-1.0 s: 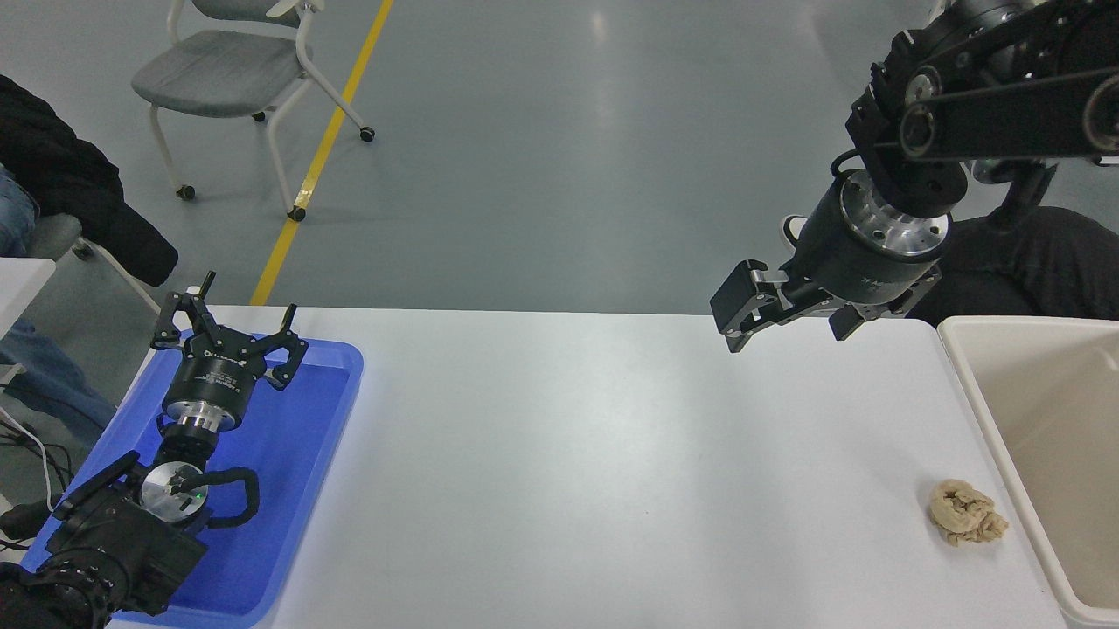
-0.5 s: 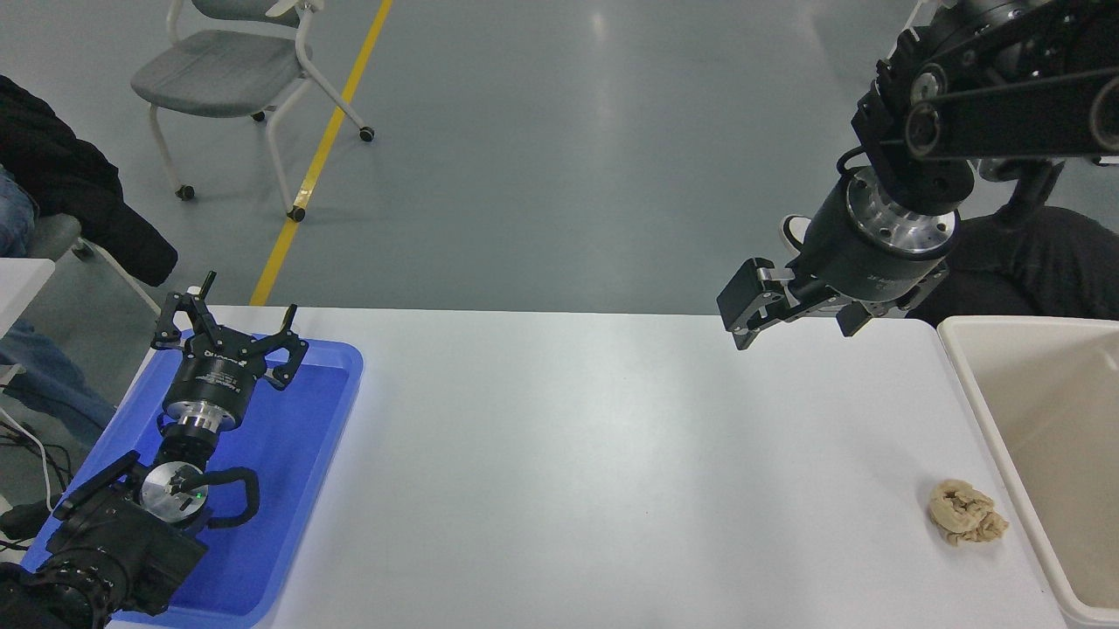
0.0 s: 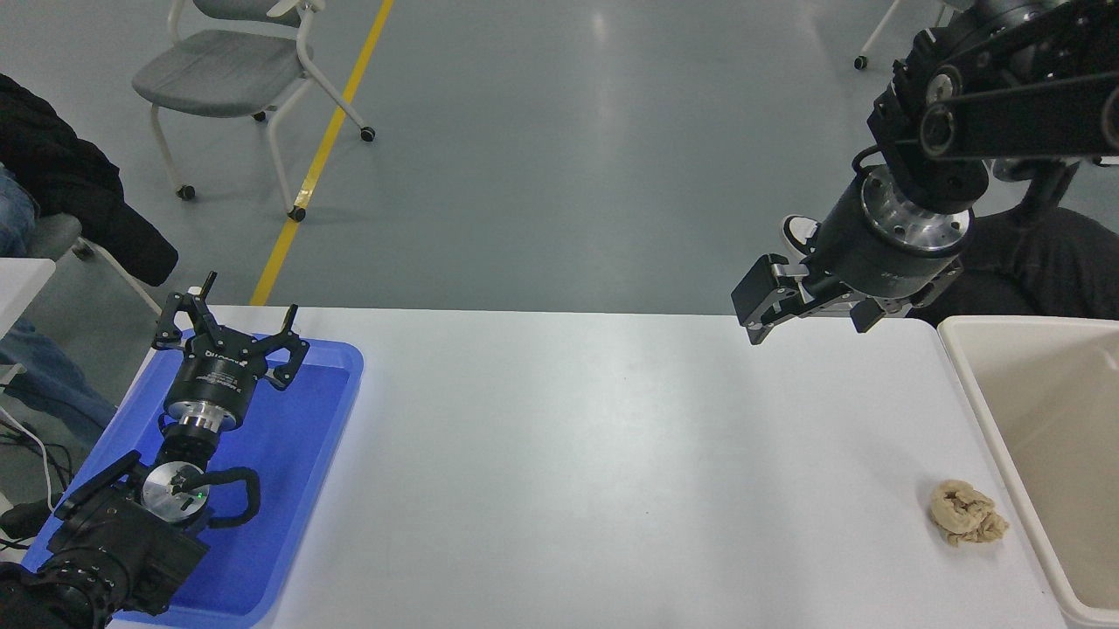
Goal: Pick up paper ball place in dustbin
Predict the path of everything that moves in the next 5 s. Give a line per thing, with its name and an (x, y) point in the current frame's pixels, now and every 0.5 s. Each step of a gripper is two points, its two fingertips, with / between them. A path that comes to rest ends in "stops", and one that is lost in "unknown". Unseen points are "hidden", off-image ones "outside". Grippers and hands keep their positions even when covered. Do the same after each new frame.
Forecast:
crumpled brown paper ball: (965, 512) (965, 512) (965, 512) (965, 512) (965, 512) (965, 512) (963, 517) (957, 494) (1007, 406) (1075, 325) (1107, 318)
robot's right gripper: (755, 329)/(851, 319) (857, 360)/(948, 355) (923, 433)/(1007, 428) (944, 474)/(1025, 474) (949, 489)/(1028, 493) (931, 492)/(1007, 498) (955, 501)/(956, 501) (950, 482)/(950, 482) (1001, 372)/(1001, 372) (1067, 297)/(1067, 297) outside

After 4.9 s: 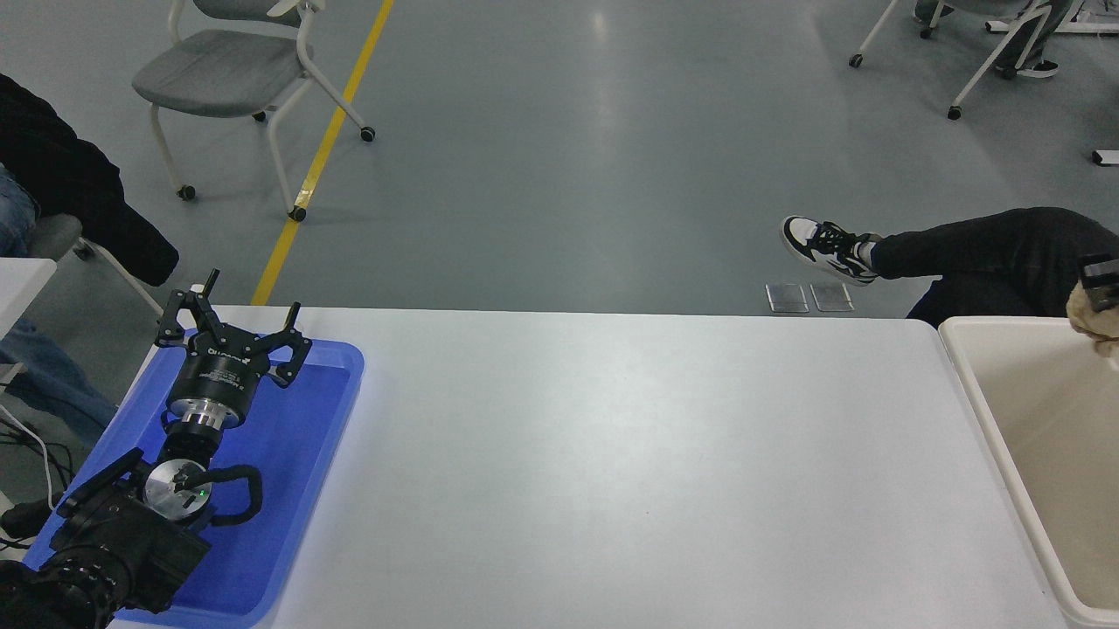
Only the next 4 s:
crumpled brown paper ball: (1107, 318) hidden hidden (1117, 477) (1082, 487) hidden hidden hidden hidden
robot's right gripper: (1105, 291)/(1105, 291) outside outside outside (1069, 450)/outside (1081, 432)/outside (1087, 324)/(1104, 391) (929, 229)/(888, 292) (806, 264)/(756, 317)

